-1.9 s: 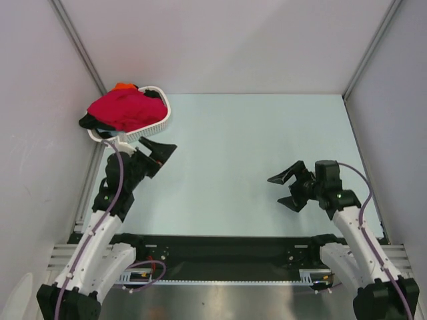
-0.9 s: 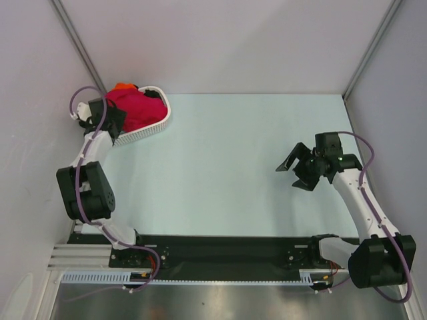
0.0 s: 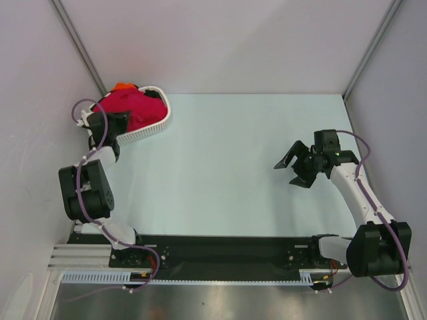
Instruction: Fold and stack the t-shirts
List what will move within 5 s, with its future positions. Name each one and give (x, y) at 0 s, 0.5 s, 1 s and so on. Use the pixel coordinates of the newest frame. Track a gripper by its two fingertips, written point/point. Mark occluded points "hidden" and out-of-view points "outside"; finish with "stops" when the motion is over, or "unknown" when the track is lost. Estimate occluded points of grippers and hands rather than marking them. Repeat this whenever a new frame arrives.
red t-shirt: (129, 110) (146, 101) (189, 137) (227, 181) (227, 181) (228, 178) (240, 163) (257, 169) (255, 190) (244, 198) (244, 198)
robot's left gripper: (129, 112)/(129, 112) (122, 76)/(122, 76) (187, 128)/(196, 119) (206, 195)/(221, 193) (215, 210)/(224, 209) (218, 206)/(218, 206) (211, 146)/(217, 147) (166, 145)/(183, 147) (172, 156)/(194, 161) (195, 179)/(207, 178) (191, 172)/(198, 170)
robot's right gripper: (275, 168)/(290, 181) (266, 163)/(281, 175) (261, 166)/(278, 174) (249, 198)/(264, 201) (245, 206)/(254, 209) (247, 202)/(247, 202) (239, 152)/(239, 152) (271, 114)/(271, 114) (223, 123)/(234, 130) (249, 174)/(259, 177) (224, 166)/(232, 166)

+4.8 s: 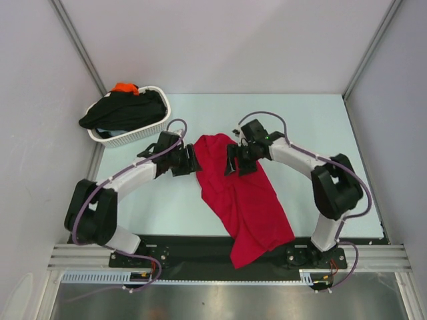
red t-shirt: (244, 198) (244, 198) (244, 197) (237, 155) (246, 129) (255, 154) (249, 156) (243, 158) stops
robot's left gripper: (190, 172)/(201, 169) (194, 167)/(202, 165) (198, 160)/(198, 160) (179, 116)/(179, 116) (139, 122)/(139, 122) (180, 125)/(180, 125) (177, 144)/(177, 144) (155, 145)/(173, 140) (164, 197)/(173, 193) (171, 198)/(178, 195) (174, 198)/(181, 195)
robot's right gripper: (226, 175)/(239, 175) (224, 168)/(233, 168) (232, 161)/(232, 161) (289, 82)/(289, 82) (353, 67)/(353, 67) (340, 46)/(340, 46) (260, 77)/(263, 77) (280, 131)/(296, 135) (278, 177)/(292, 184) (284, 184)/(297, 193) (291, 190)/(302, 200)

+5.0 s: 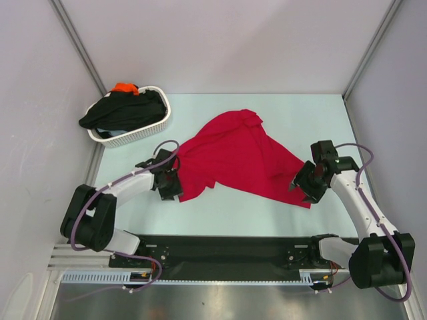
red t-shirt: (240, 159) (240, 159) (241, 159) (243, 158) (243, 158) (243, 158) (243, 157) (241, 140) (214, 138) (195, 161) (230, 155)
robot's left gripper: (174, 198)/(181, 195) (177, 198)/(183, 196) (181, 197)/(181, 197) (187, 190)/(187, 190) (189, 190)/(189, 190) (190, 186)/(190, 186) (189, 175)/(189, 175) (183, 127)/(183, 127) (114, 77)/(114, 77) outside (125, 31)/(125, 31)
robot's right gripper: (291, 190)/(302, 200) (298, 197)/(310, 207) (300, 200)/(311, 210) (307, 203)/(311, 209) (305, 203)/(309, 209) (306, 205)/(308, 209) (307, 201)/(307, 201) (319, 145)/(319, 145) (351, 116)/(351, 116) (366, 134)/(366, 134) (362, 96)/(362, 96)

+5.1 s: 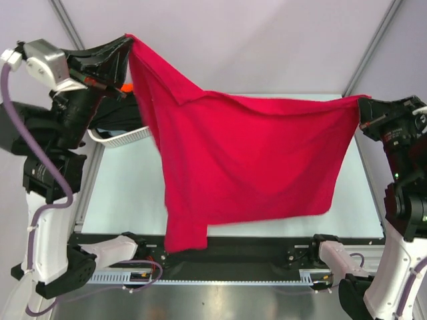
red t-shirt: (237, 153) (213, 155) (219, 189) (238, 198) (242, 190) (246, 182) (243, 166) (241, 126) (235, 160) (231, 192) (244, 191)
robot's left gripper: (127, 35)/(127, 35) (2, 102)/(2, 102) (112, 63)/(112, 63) (208, 121)/(208, 121) (211, 93)/(211, 93) (214, 99)/(214, 99) (195, 83)/(195, 83) (151, 49)/(151, 49) (57, 80)/(57, 80) (171, 70)/(171, 70) (206, 112)/(206, 112)
robot's right gripper: (364, 98)/(364, 98) (394, 136)/(394, 136) (356, 120)/(356, 120) (323, 145)/(323, 145) (318, 131)/(318, 131) (321, 131)/(321, 131) (325, 123)/(325, 123) (367, 98)/(367, 98) (393, 125)/(393, 125) (339, 123)/(339, 123) (318, 136)/(318, 136)

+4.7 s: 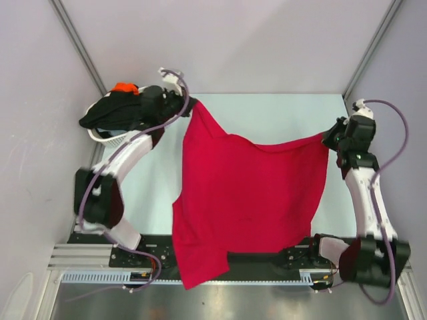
red t-shirt: (243, 195) (246, 187) (249, 179) (253, 170) (256, 165) (256, 135) (251, 137) (239, 176) (249, 184) (255, 181) (256, 180)
robot's left gripper: (196, 100)/(196, 100) (208, 101)/(208, 101) (213, 86)/(213, 86) (218, 89)/(218, 89) (213, 83)/(213, 83) (208, 71)/(208, 71) (130, 47)/(130, 47) (111, 57)/(111, 57) (203, 93)/(203, 93) (214, 109)/(214, 109) (218, 105)/(218, 105)
robot's right gripper: (325, 134)/(325, 134) (318, 129)/(318, 129) (337, 136)/(337, 136) (339, 135)/(339, 135) (346, 136)/(346, 136) (342, 114)/(342, 114) (402, 103)/(402, 103) (394, 114)/(394, 114) (330, 129)/(330, 129) (318, 132)/(318, 132) (339, 139)/(339, 139)

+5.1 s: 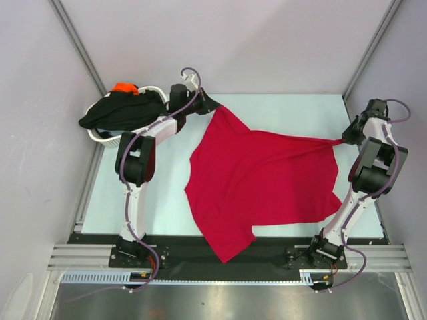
red t-shirt: (257, 180) (259, 170) (257, 172) (258, 177) (258, 179) (258, 179) (258, 180) (258, 180) (258, 180) (257, 179) (253, 173)
robot's left gripper: (220, 105)/(220, 105) (216, 87)/(216, 87) (215, 105)/(215, 105) (207, 119)/(207, 119) (204, 140)/(204, 140) (203, 151)/(203, 151) (195, 159)/(204, 155) (196, 129)/(207, 126) (198, 135)/(208, 133) (205, 136)/(205, 136) (193, 125)/(193, 125)
robot's right gripper: (342, 141)/(342, 141) (335, 131)/(335, 131) (332, 133)/(332, 133) (338, 138)/(338, 138) (337, 142)/(337, 142) (338, 143)/(338, 143) (337, 141)/(343, 146) (333, 127)/(345, 136) (330, 135)/(341, 142) (327, 137)/(332, 140) (324, 133)/(324, 133)

